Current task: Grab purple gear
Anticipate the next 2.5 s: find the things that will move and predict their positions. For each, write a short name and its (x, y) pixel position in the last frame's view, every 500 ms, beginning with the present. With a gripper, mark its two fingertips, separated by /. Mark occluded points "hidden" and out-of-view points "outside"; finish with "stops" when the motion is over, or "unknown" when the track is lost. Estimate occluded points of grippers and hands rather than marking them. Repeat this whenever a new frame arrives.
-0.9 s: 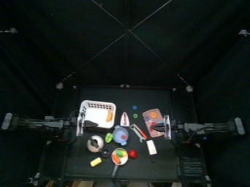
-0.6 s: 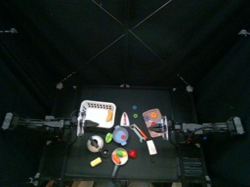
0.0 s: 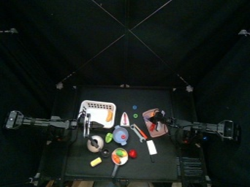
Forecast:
robot's right gripper: (148, 120)/(148, 120) (146, 121)/(149, 114) stops

